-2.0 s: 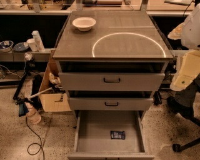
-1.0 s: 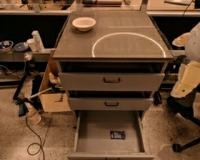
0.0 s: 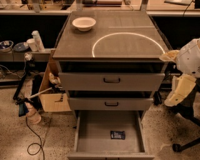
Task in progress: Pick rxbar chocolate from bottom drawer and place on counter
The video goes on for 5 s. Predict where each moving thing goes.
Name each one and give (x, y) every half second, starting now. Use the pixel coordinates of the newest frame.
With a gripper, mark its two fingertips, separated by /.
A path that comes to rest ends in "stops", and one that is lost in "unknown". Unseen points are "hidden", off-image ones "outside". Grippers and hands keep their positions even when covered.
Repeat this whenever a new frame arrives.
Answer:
robot gripper: (160, 58)/(167, 104) (158, 62)/(165, 107) (153, 70)/(159, 113) (148, 81)/(154, 120) (148, 82)/(154, 121) (139, 91)/(142, 128) (132, 101)/(133, 135) (126, 106)/(125, 138) (126, 107)/(125, 139) (124, 109)/(122, 140) (122, 112)/(120, 141)

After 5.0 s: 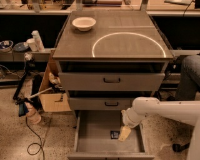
robot gripper: (122, 112)/(120, 141) (120, 114)/(119, 141) (120, 116)/(119, 142) (119, 119)/(117, 144) (118, 121)/(116, 146) (116, 121)/(113, 145) (114, 121)/(112, 145) (113, 120)/(110, 144) (112, 118)/(110, 141) (115, 118)/(113, 141) (117, 119)/(115, 142)

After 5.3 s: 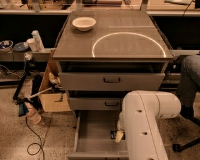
robot gripper: (119, 119)/(117, 142) (122, 120)/(118, 143) (124, 121)/(120, 143) (126, 122)/(121, 144) (126, 122)/(120, 144) (126, 123)/(119, 144) (125, 123)/(118, 144) (123, 124)/(117, 144) (122, 124)/(116, 144) (122, 126)/(116, 145) (121, 127)/(117, 144)

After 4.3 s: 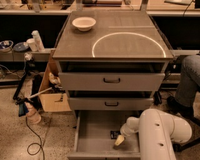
dark rxbar snack bar: (118, 135) (118, 135) (118, 135) (118, 136) (117, 137) (117, 136) (116, 134) (117, 134) (115, 134) (113, 135) (109, 135)
robot gripper: (122, 125)/(116, 145) (121, 126)/(116, 144) (120, 131)/(117, 141) (119, 133)/(117, 140) (119, 134)/(117, 140) (119, 134)/(117, 140) (118, 132)/(116, 137) (118, 131)/(118, 134) (117, 131)/(117, 134) (114, 132)/(114, 134) (110, 132)/(110, 135)

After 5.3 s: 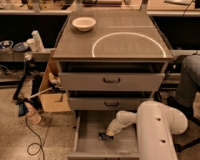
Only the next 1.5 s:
robot gripper: (107, 133)/(107, 135) (107, 133)/(107, 135) (109, 126)/(107, 140) (110, 120)/(108, 143)

